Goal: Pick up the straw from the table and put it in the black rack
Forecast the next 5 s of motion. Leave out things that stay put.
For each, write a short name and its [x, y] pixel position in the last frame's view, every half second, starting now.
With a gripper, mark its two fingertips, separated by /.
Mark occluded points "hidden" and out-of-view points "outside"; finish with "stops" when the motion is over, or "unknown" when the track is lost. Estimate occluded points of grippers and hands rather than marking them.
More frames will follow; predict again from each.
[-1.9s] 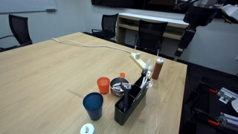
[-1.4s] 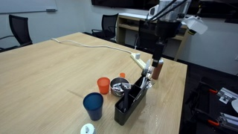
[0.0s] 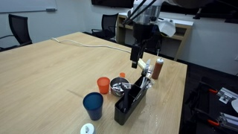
gripper: [139, 58]/[134, 67] [118, 63]/[114, 74] [96, 68]/[92, 79] [85, 85]/[81, 100] [83, 84]/[78, 98] [74, 68]/[67, 81] [73, 66]/[66, 78] [85, 78]/[79, 90] [90, 89]/[85, 101] [94, 95]/[90, 108] [94, 97]/[90, 109]

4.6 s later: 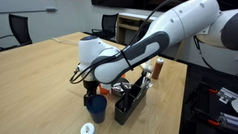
clear straw: [81, 97] [81, 97] [79, 97] [77, 98] [63, 84] [45, 67] [42, 46] [61, 31] [111, 31] [146, 38] [165, 45]
gripper: [94, 96]/[90, 108] [94, 97]/[90, 107] [93, 98]/[91, 102] [92, 99]/[92, 101] [84, 96]/[84, 97] [66, 78]/[64, 79] [56, 53]/[55, 55] [77, 35]/[75, 36] [130, 32]/[130, 34] [163, 36]/[163, 38] [183, 39]/[184, 42]

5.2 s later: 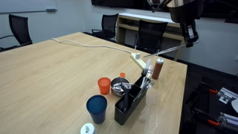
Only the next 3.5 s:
clear straw: [171, 49] [175, 59] [170, 66] [164, 68] [161, 71] [157, 73] [152, 75] [150, 76]
gripper: [188, 44]/[189, 46] [193, 50]/[195, 52] [185, 58]/[187, 60] [177, 62]/[178, 64] [172, 65]/[173, 67] [168, 65]/[169, 67] [161, 66]/[162, 67] [155, 64]/[157, 67]

